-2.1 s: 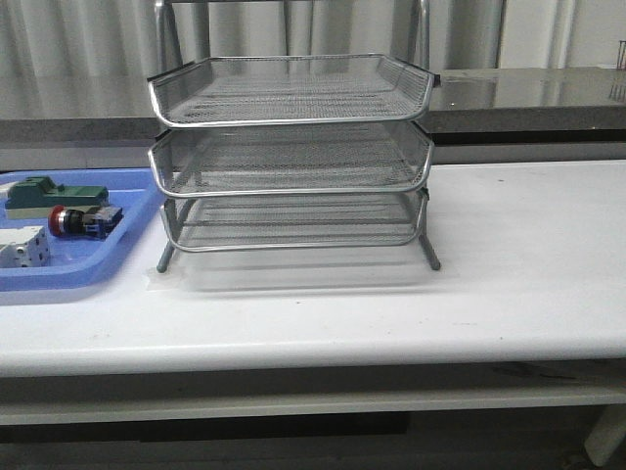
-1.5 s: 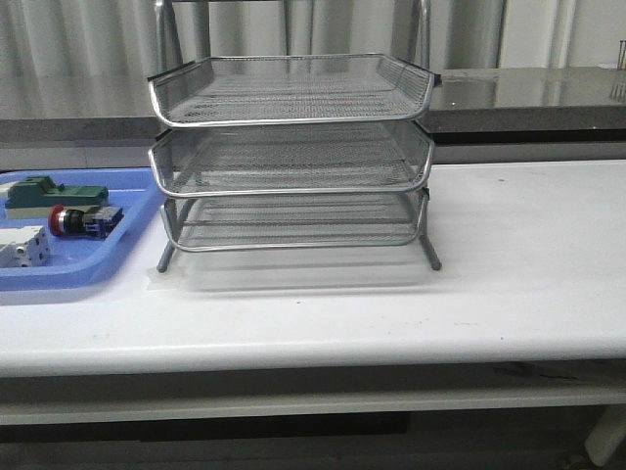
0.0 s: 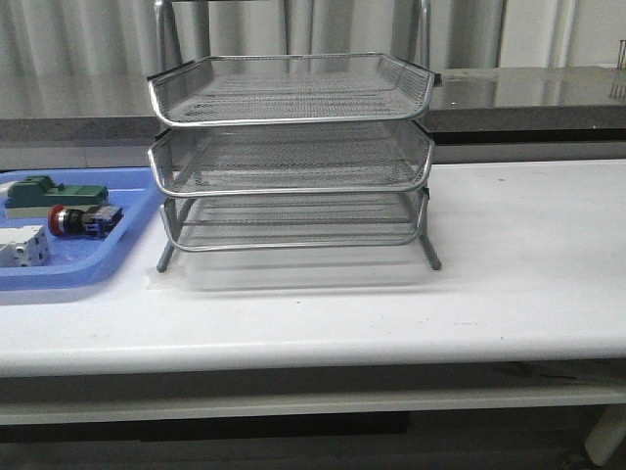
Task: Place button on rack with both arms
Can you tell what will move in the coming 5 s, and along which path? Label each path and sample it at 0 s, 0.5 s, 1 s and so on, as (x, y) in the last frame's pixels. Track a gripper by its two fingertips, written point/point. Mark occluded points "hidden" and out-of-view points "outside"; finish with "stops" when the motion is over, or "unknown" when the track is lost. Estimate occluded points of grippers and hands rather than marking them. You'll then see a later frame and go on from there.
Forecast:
silver mesh rack tray: (291, 159) (291, 159) (291, 159) (291, 159) (291, 159) (290, 159) (289, 166) (289, 185) (288, 200) (285, 210) (285, 212)
robot's right gripper: outside (586, 90)/outside (467, 121)/(502, 159) (429, 153)/(458, 186) (398, 163)/(425, 195) (403, 179)/(410, 187) (400, 188)/(407, 196) (420, 221)/(428, 230) (456, 265)/(465, 276) (438, 266)/(478, 310) (476, 249)/(529, 293)

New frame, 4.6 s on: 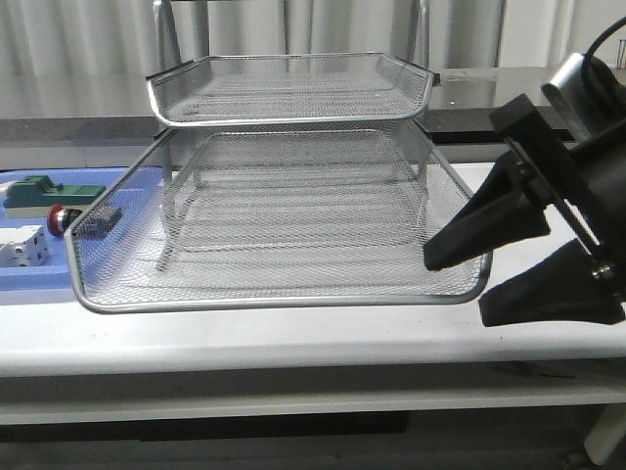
robot's right gripper: (436, 262)/(481, 311) (506, 255)/(562, 295) outside outside outside outside stops

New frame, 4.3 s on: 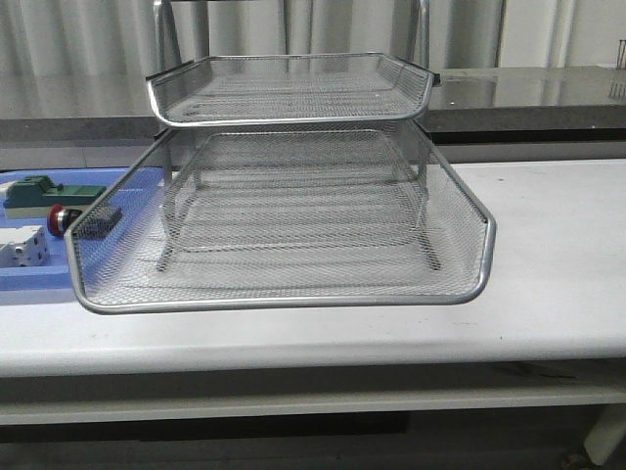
red push button switch: (85, 221) (85, 221) (85, 221) (85, 221) (85, 221) (85, 221) (84, 221) (84, 221) (83, 221) (82, 220) (78, 146)
robot's left gripper: outside outside outside outside/(1, 61) (17, 76)/(47, 102) (62, 148)/(78, 176) (78, 163)/(92, 192) (83, 176)/(95, 206) (86, 191)/(98, 219) (89, 198)/(95, 213) (78, 124)/(87, 137)

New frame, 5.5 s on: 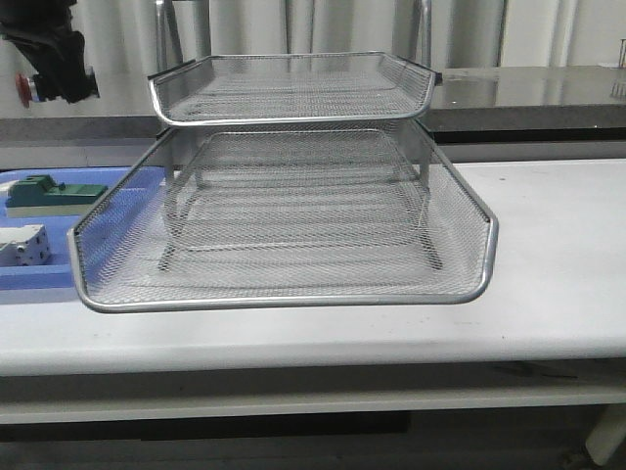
red push button switch: (57, 87) (6, 1) hidden hidden (280, 164) (283, 193) (287, 216) stops
robot's left gripper: (47, 55)/(62, 67) outside outside (263, 21)/(277, 30) (297, 140)/(311, 153) (295, 139)/(315, 158) (295, 136)/(317, 157) outside/(278, 8) outside outside outside

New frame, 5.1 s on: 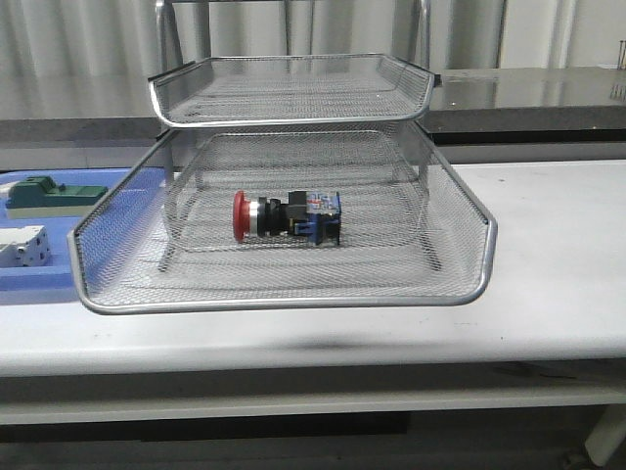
red push button switch: (287, 217) (287, 217) (287, 217) (287, 217) (287, 217) (287, 217) (287, 217) (287, 217) (287, 217) (287, 217) (291, 190)
silver mesh rack tray: (285, 212) (285, 212) (285, 212) (285, 212) (285, 212) (285, 212) (285, 212) (285, 212) (285, 212) (285, 212) (289, 192)
robot's right gripper: outside outside outside outside outside outside outside (451, 306)/(451, 306) (350, 386)/(350, 386) (325, 375)/(325, 375) (301, 326)/(301, 326)

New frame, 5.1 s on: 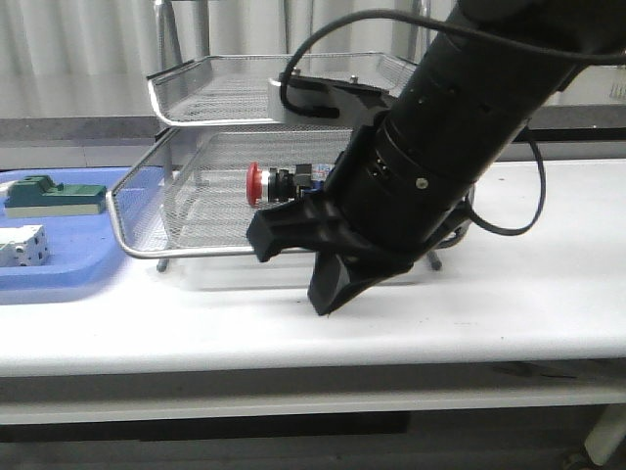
red push button switch: (292, 185) (294, 156) (293, 147) stops
silver mesh rack tray: (290, 188) (291, 163) (291, 155) stops
robot's right gripper: (314, 308)/(314, 308) (347, 246)/(347, 246) (341, 215)/(341, 215) (353, 227)/(353, 227) (493, 116)/(493, 116) outside outside outside outside outside outside

